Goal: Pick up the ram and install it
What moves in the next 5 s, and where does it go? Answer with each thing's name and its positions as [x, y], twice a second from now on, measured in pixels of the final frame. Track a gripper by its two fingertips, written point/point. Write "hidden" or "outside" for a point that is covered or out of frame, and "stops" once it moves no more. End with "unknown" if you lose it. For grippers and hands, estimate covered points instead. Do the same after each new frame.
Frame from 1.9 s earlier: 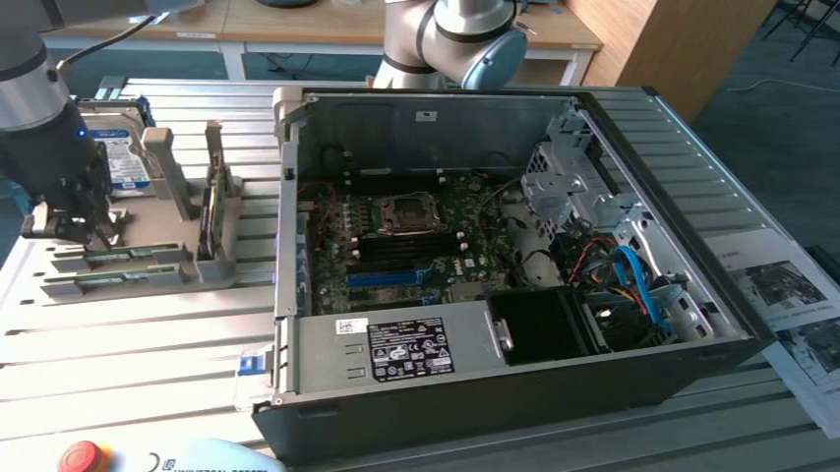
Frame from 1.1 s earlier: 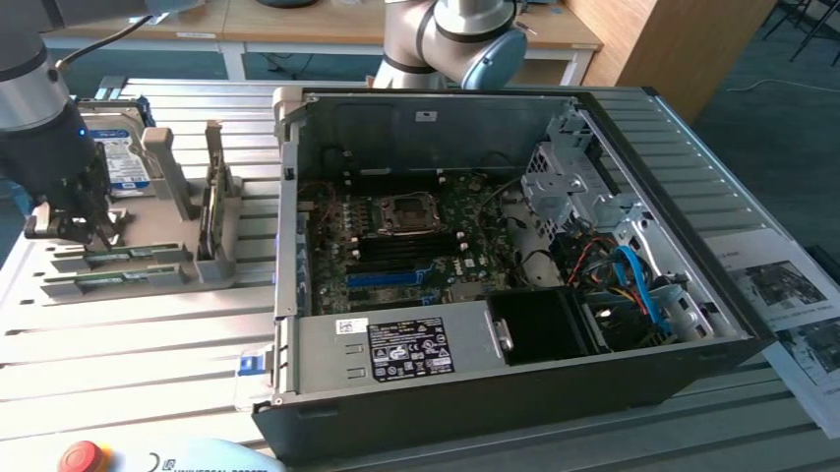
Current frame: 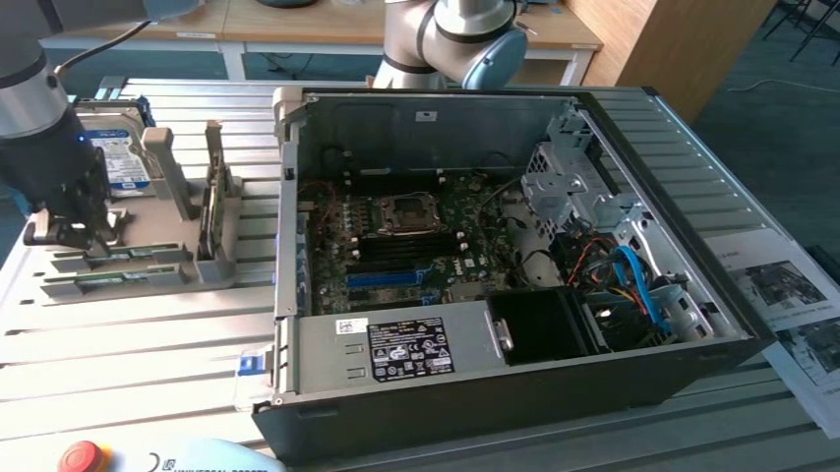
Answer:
gripper: [108, 243]/[103, 257] [108, 245]/[102, 260] [109, 250]/[104, 264] [109, 251]/[104, 265] [110, 252]/[105, 266] [112, 254]/[107, 268] [113, 256]/[108, 270] stops

